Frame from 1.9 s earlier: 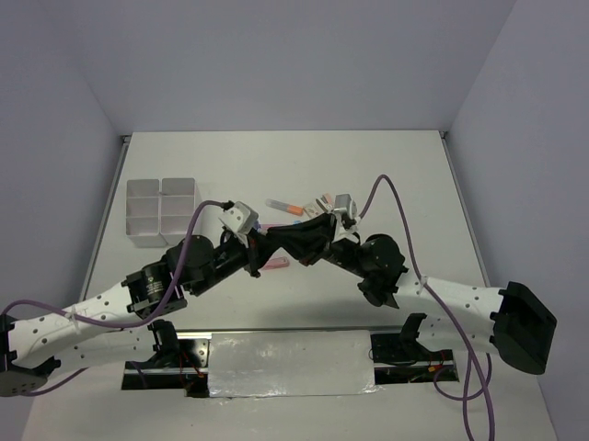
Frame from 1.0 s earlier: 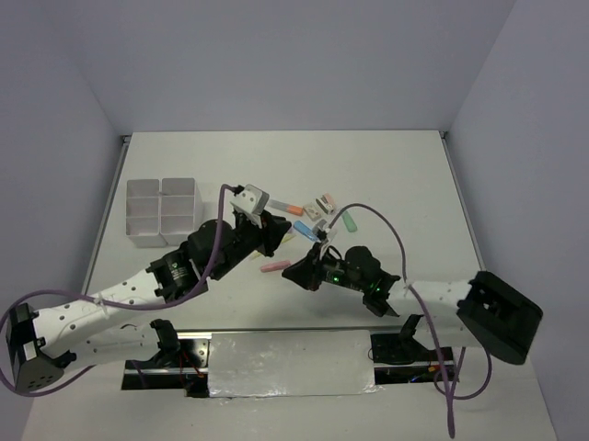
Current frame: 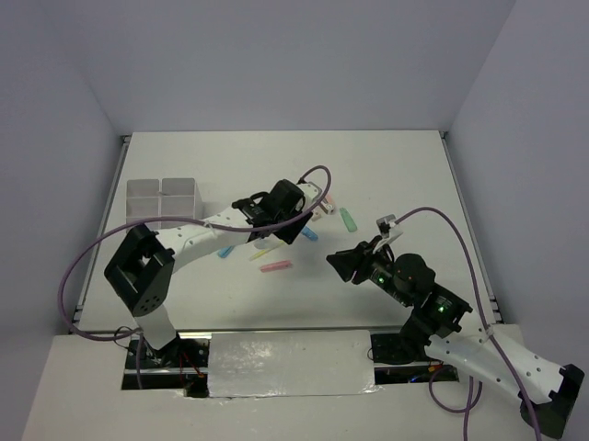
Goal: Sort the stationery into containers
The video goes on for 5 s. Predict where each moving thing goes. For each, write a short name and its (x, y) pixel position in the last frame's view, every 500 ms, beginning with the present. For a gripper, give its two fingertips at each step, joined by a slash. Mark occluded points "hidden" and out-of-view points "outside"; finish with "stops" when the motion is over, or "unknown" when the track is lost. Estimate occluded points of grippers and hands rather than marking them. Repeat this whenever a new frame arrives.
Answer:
thin yellow highlighter pen: (272, 248) (272, 248) (272, 248) (272, 248) (285, 244) (296, 235) (307, 232) (318, 239) stops
robot's left gripper: (281, 223)/(295, 234) (274, 233)/(285, 242) (273, 242)/(283, 250) (277, 244)/(284, 249) (286, 248)/(288, 250) (303, 227)/(305, 229) (313, 222)/(315, 224) (324, 228)/(325, 230) (325, 228)/(327, 230) (326, 230)/(327, 232) (323, 233)/(325, 235)
robot's right gripper: (327, 256)/(336, 252) (330, 255)/(338, 251) (329, 256)/(338, 251) (332, 254)/(340, 249) (333, 253)/(341, 248) (338, 247)/(347, 243) (337, 222)/(351, 218) (322, 218)/(335, 213) (322, 214)/(335, 208) (327, 208)/(338, 204) (327, 209)/(328, 208)

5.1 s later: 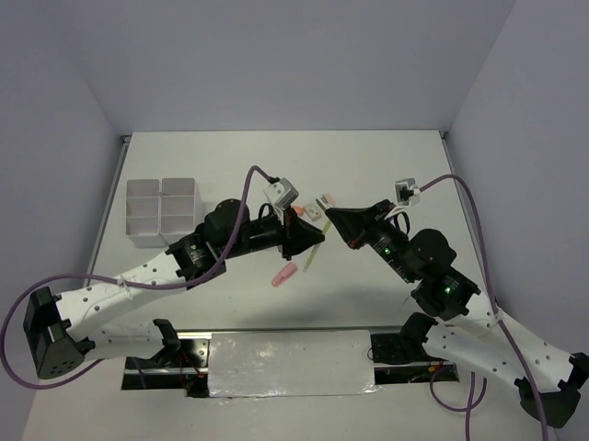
thin yellow highlighter pen: (318, 243) (311, 246) (308, 245) (300, 245) (295, 226) (207, 175) hidden hidden hidden hidden hidden
robot's left gripper: (323, 233)/(324, 235) (318, 237)/(319, 239) (315, 234)/(316, 236) (310, 231)/(311, 233) (299, 216)/(301, 218) (205, 166)/(208, 165) (147, 154)/(149, 152) (149, 159)/(151, 157) (157, 175)/(158, 173) (150, 187)/(165, 165) (165, 172)/(192, 153)
robot's right gripper: (326, 210)/(327, 209) (324, 216)/(325, 216) (321, 216)/(322, 216) (318, 216)/(319, 215) (321, 201)/(331, 197) (328, 209)/(339, 203) (328, 221)/(342, 212) (327, 219)/(341, 209) (322, 218)/(336, 208) (321, 218)/(335, 208) (292, 229)/(314, 214)

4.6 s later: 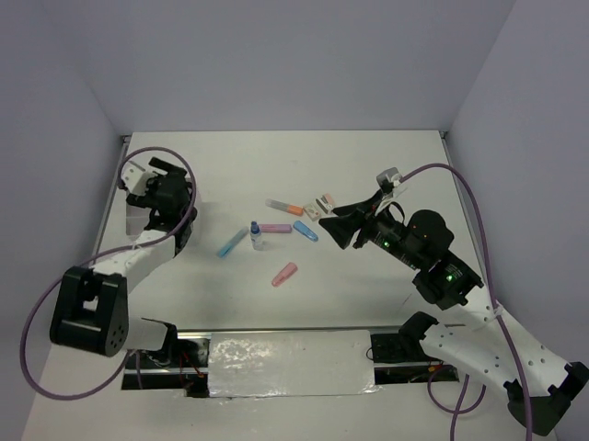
small clear bottle with blue cap: (256, 235) (256, 235) (256, 235) (256, 235) (256, 242) (258, 259) (257, 267) hidden hidden hidden hidden
robot's left gripper: (147, 185)/(162, 162) (167, 179)/(196, 162) (172, 204)/(206, 199) (179, 215)/(213, 216) (200, 216)/(230, 220) (238, 220)/(252, 238) (249, 232)/(257, 248) (258, 245)/(261, 250) (210, 201)/(218, 200) (111, 175)/(118, 167) (116, 168)/(121, 160)
robot's right gripper: (320, 218)/(334, 208) (285, 237)/(307, 221) (262, 254)/(279, 235) (248, 242)/(262, 225) (251, 243)/(257, 235) (256, 270)/(254, 260) (254, 280)/(253, 270) (252, 275)/(253, 265) (276, 254)/(289, 234) (293, 259)/(309, 240) (295, 267)/(306, 246)

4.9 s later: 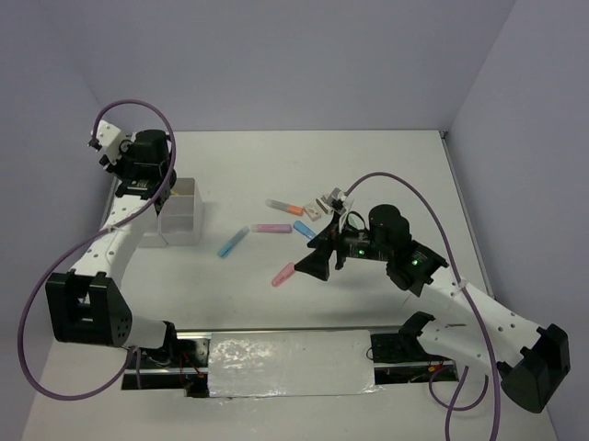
short blue correction tape: (306, 231) (306, 231) (306, 231) (306, 231) (306, 231) (306, 231) (305, 231) (296, 236) (271, 242) hidden (202, 208)
robot's left gripper: (113, 169)/(119, 161) (124, 173)/(129, 166) (122, 190)/(137, 167) (128, 160)/(154, 135) (187, 208)/(220, 205) (178, 231)/(211, 231) (178, 230)/(210, 230) (231, 235)/(252, 233) (260, 224)/(274, 221) (267, 223)/(270, 222) (186, 198)/(189, 195)
robot's right gripper: (295, 265)/(307, 244) (296, 271)/(305, 249) (294, 272)/(304, 250) (295, 250)/(315, 238) (293, 246)/(315, 233) (290, 235)/(309, 220) (303, 232)/(308, 228) (297, 237)/(303, 233) (267, 242)/(273, 237) (260, 234)/(274, 224) (290, 228)/(319, 214)

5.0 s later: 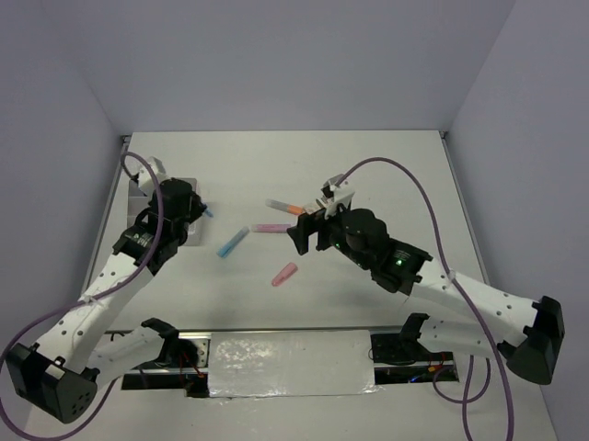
short pink correction tape: (284, 274) (284, 274) (284, 274) (284, 274) (284, 274) (284, 274) (282, 277) (265, 286) (256, 274) hidden (244, 243)
short blue correction tape: (202, 208) hidden hidden hidden (180, 209) (180, 209) (180, 209) (180, 209) (180, 209) (180, 209) hidden
robot's left gripper: (193, 199)/(197, 196) (156, 191)/(160, 188) (157, 196)/(161, 191) (148, 208)/(166, 187) (156, 190)/(185, 174) (174, 226)/(206, 222) (172, 225)/(204, 221) (201, 245)/(226, 239) (232, 260)/(251, 253) (248, 258)/(257, 254) (237, 232)/(241, 231)
robot's right gripper: (288, 229)/(317, 214) (313, 233)/(342, 221) (317, 236)/(346, 223) (307, 244)/(337, 233) (289, 258)/(320, 262) (275, 268)/(302, 274) (285, 274)/(293, 275) (254, 285)/(261, 282) (254, 272)/(261, 266) (251, 264)/(258, 258) (246, 267)/(272, 246)

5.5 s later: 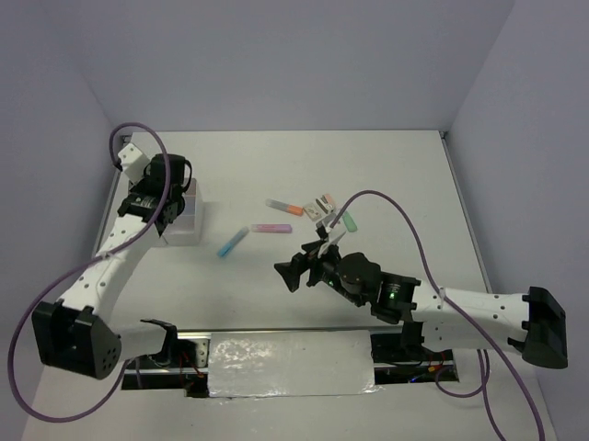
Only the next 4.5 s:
short green correction tape: (348, 220) (348, 220) hidden hidden (348, 220) (348, 220) (344, 218) (304, 213) (267, 221) (260, 219)
robot's left gripper: (161, 192)/(165, 189) (158, 196)/(167, 189) (154, 210)/(179, 189) (165, 208)/(197, 200) (170, 228)/(202, 224) (174, 229)/(205, 226) (179, 229)/(210, 227) (240, 213)/(259, 206) (259, 207)/(270, 200) (253, 199)/(257, 198)
robot's right gripper: (275, 263)/(301, 246) (284, 265)/(310, 247) (279, 243)/(306, 228) (279, 232)/(303, 218) (324, 215)/(351, 209) (346, 228)/(362, 224) (349, 228)/(356, 226) (294, 227)/(302, 225) (265, 231)/(273, 226) (253, 226)/(281, 213)

